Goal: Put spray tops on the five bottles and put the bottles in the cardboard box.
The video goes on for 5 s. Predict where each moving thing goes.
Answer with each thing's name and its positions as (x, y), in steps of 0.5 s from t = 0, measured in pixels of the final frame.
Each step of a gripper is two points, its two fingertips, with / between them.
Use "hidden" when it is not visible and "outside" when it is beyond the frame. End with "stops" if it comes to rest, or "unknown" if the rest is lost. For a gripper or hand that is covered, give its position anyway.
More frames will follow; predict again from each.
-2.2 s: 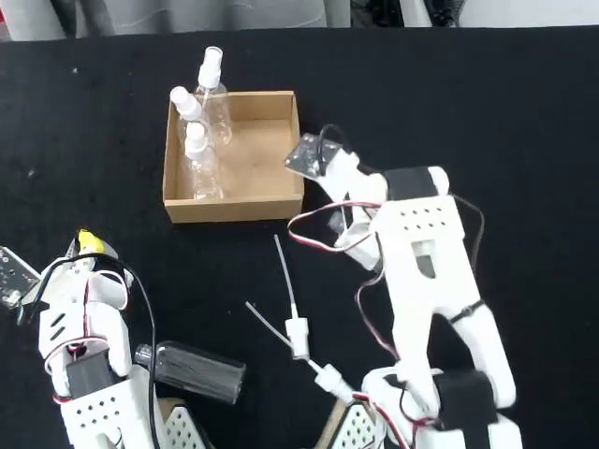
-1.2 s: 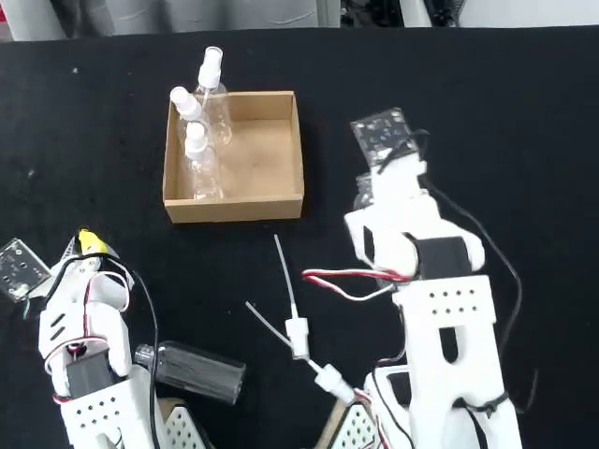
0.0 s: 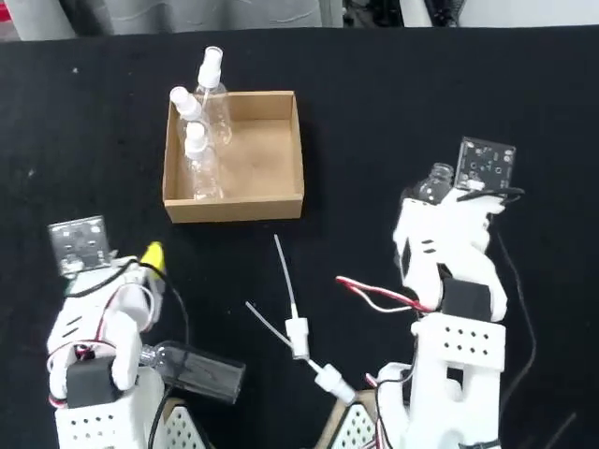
white spray top with tube: (294, 316) (294, 316) (294, 316) (294, 316) (294, 316) (292, 316) (285, 316) (276, 318) (269, 318) stops
left gripper: (156, 243)/(122, 256) (209, 262)/(174, 267) (258, 278)/(222, 278) (282, 279)/(245, 280) (300, 272)/(263, 275) (299, 266)/(270, 268) (283, 264)/(270, 265) (272, 263)/(264, 264) (261, 261)/(253, 263) stops

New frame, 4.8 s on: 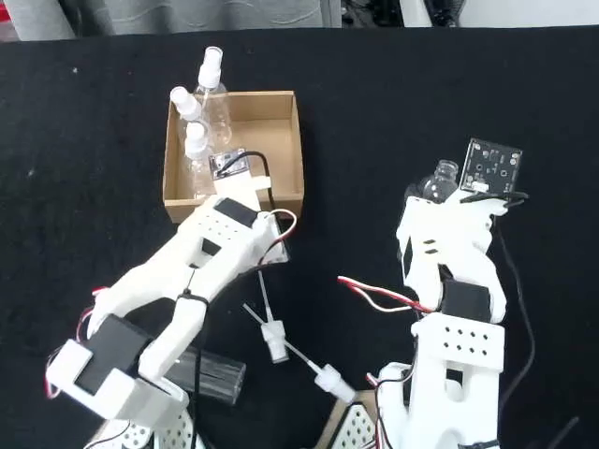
white spray top with tube: (269, 318) (269, 318) (258, 321) (226, 321) (180, 307) (132, 304) (94, 320) (85, 332) stops
clear bottle with white spray top: (202, 166) (202, 166) (200, 165) (177, 157) stops
left gripper: (260, 261)/(253, 263) (259, 261)/(252, 263) (233, 268)/(227, 268) (185, 263)/(181, 259) (126, 261)/(121, 257) (63, 275)/(60, 270) (23, 299)/(22, 292) outside outside outside outside

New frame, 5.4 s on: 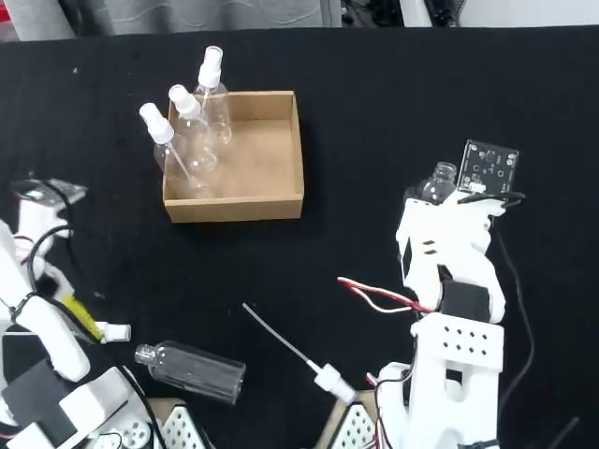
white spray top with tube: (85, 332) (85, 332) (85, 332) hidden hidden hidden hidden hidden hidden (47, 273) (38, 252)
left gripper: (101, 340)/(75, 301) (112, 347)/(96, 310) (125, 353)/(115, 319) (123, 346)/(115, 319) (120, 337)/(114, 318) (112, 323)/(102, 310) (100, 296)/(84, 290) (85, 266)/(67, 266) (65, 242)/(48, 247) (44, 221)/(29, 232) (18, 199)/(10, 216)

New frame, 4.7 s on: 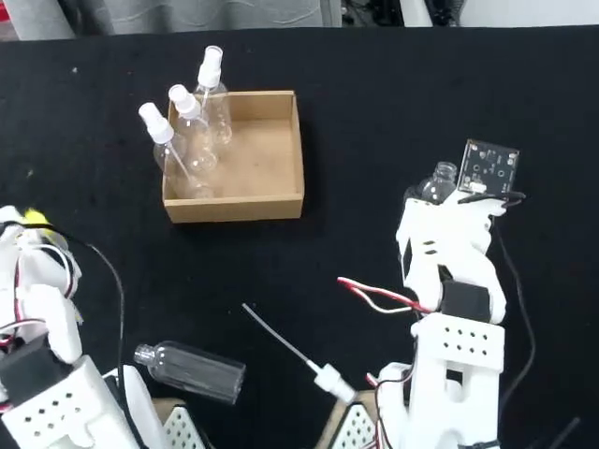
clear plastic bottle: (432, 197) (432, 197) (431, 199) (426, 200) (402, 201) (376, 204) (340, 214) (314, 230) (301, 243) (288, 257) (282, 262)
white spray top with tube: (47, 273) (30, 234) (17, 215) (28, 209) (55, 202) (81, 197) (98, 182) (107, 184) (111, 188) (115, 191) (133, 193)
clear bottle with white spray top: (175, 157) (175, 157) (175, 157) (175, 157) (175, 157) (175, 157) (175, 157) (176, 159) (186, 167) (192, 172) (192, 172)
left gripper: (34, 211)/(21, 224) (4, 189)/(1, 208) outside outside (34, 175)/(36, 185) (55, 171)/(57, 181) (72, 157)/(73, 168) (79, 159)/(80, 170) (85, 163)/(85, 174) (90, 167)/(90, 177) (110, 166)/(109, 177)
right gripper: (408, 193)/(454, 206) (408, 193)/(454, 206) (407, 194)/(453, 207) (402, 194)/(448, 207) (379, 197)/(426, 203) (352, 203)/(398, 200) (317, 219)/(358, 200) (292, 238)/(329, 210) (279, 251)/(314, 220) (266, 266)/(297, 224) (260, 272)/(289, 224)

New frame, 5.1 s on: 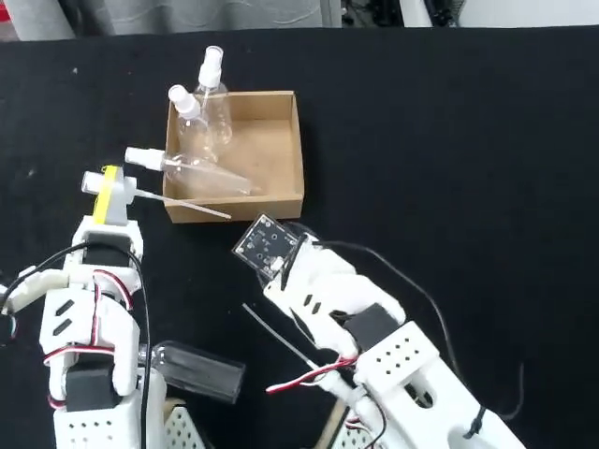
clear plastic bottle: (282, 263) (282, 263) (280, 263) (278, 264) (277, 263) (276, 263) (274, 260) (267, 254) stops
white spray top with tube: (138, 193) (158, 205) (153, 204) (164, 206) (174, 211) (193, 216) (211, 223) (223, 230) (226, 231) (233, 235) (233, 231)
left gripper: (115, 166)/(113, 177) (139, 176)/(135, 186) (132, 176)/(129, 186) (144, 177)/(140, 188) (156, 181)/(151, 192) (180, 186)/(172, 197) (203, 191)/(191, 203) (220, 198)/(200, 212) (227, 197)/(201, 215) (242, 194)/(199, 223) (209, 183)/(178, 215)
right gripper: (259, 272)/(288, 224) (259, 272)/(288, 224) (258, 273)/(286, 226) (256, 274)/(282, 227) (255, 274)/(281, 227) (253, 272)/(279, 226) (251, 270)/(277, 224) (246, 264)/(273, 224) stops

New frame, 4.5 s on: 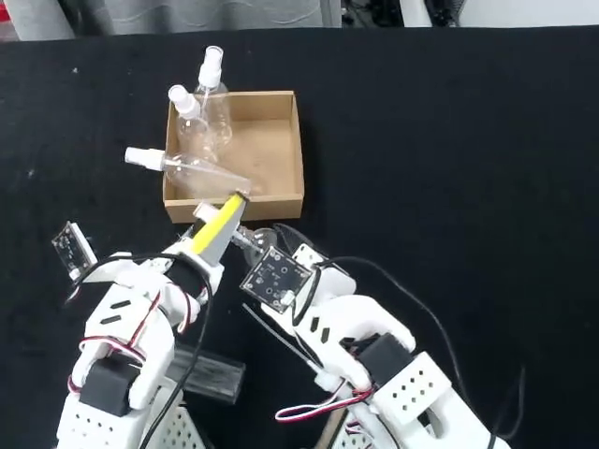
clear plastic bottle: (267, 254) (266, 251) (265, 248) (265, 245) (260, 234) (241, 246) (240, 251) (243, 255) (250, 255) (259, 254) (262, 254)
white spray top with tube: (233, 235) (233, 231) (234, 227) (234, 224) (226, 204) (211, 226) (211, 234) (215, 239) (228, 243) (241, 243) (245, 245)
left gripper: (242, 194)/(199, 223) (209, 183)/(178, 215) (176, 172)/(158, 208) (142, 161)/(137, 201) (146, 161)/(138, 201) (166, 164)/(145, 199) (181, 176)/(153, 204) (194, 191)/(162, 210) (204, 195)/(172, 211) (217, 198)/(186, 212) (221, 201)/(191, 212)
right gripper: (245, 264)/(275, 224) (243, 261)/(275, 222) (241, 258)/(275, 220) (240, 255)/(275, 218) (230, 235)/(265, 193) (208, 253)/(240, 206) (206, 261)/(237, 212) (211, 266)/(239, 216) (220, 269)/(246, 218) (230, 269)/(253, 216) (231, 268)/(256, 215)

